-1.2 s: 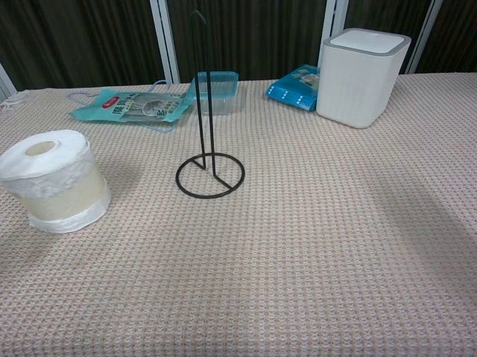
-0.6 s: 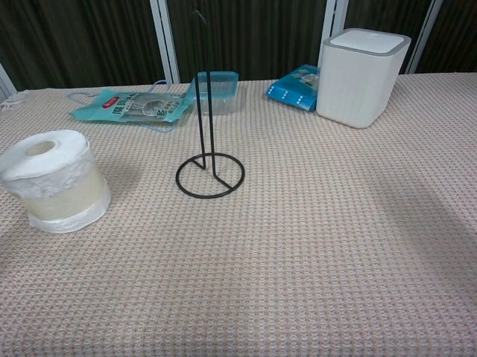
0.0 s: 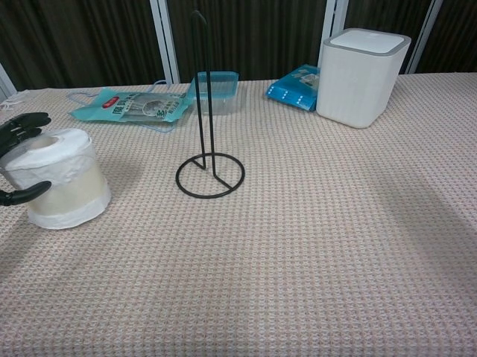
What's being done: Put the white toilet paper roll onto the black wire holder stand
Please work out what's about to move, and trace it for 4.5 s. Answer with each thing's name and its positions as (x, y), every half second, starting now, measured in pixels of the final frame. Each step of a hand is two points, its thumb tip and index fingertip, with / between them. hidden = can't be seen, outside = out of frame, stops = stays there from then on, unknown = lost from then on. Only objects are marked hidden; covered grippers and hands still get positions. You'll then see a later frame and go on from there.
white toilet paper roll: (57, 178) (51, 164) (50, 90) (77, 0) (134, 0) (174, 0) (186, 0) (190, 7) (192, 46) (205, 150)
left robot hand: (50, 184)/(48, 115) (46, 165)/(39, 104) (37, 150)/(34, 91) outside outside outside outside outside (181, 1)/(176, 0) (174, 4)/(164, 0)

